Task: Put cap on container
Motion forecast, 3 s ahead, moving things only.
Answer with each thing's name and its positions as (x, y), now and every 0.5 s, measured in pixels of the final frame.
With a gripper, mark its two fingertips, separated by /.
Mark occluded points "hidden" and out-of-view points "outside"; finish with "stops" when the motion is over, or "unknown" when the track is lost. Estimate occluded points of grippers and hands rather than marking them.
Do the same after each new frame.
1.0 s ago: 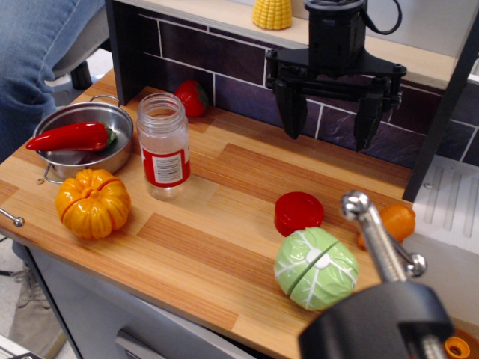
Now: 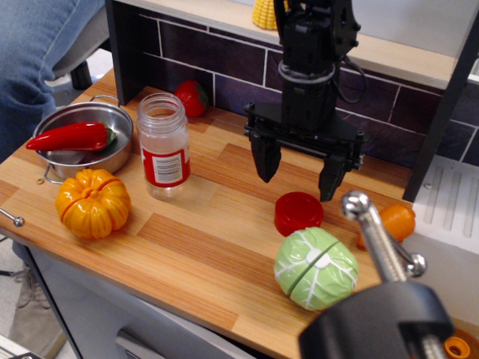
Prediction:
red cap: (299, 214) (299, 214) (299, 214) (282, 172) (265, 129) (198, 80) (150, 70)
black gripper: (266, 181)/(325, 200) (263, 203)/(319, 224) (264, 221)/(320, 240) (249, 180)/(305, 197) (234, 138)/(290, 154) (169, 88)/(222, 103) (137, 73)/(165, 96)

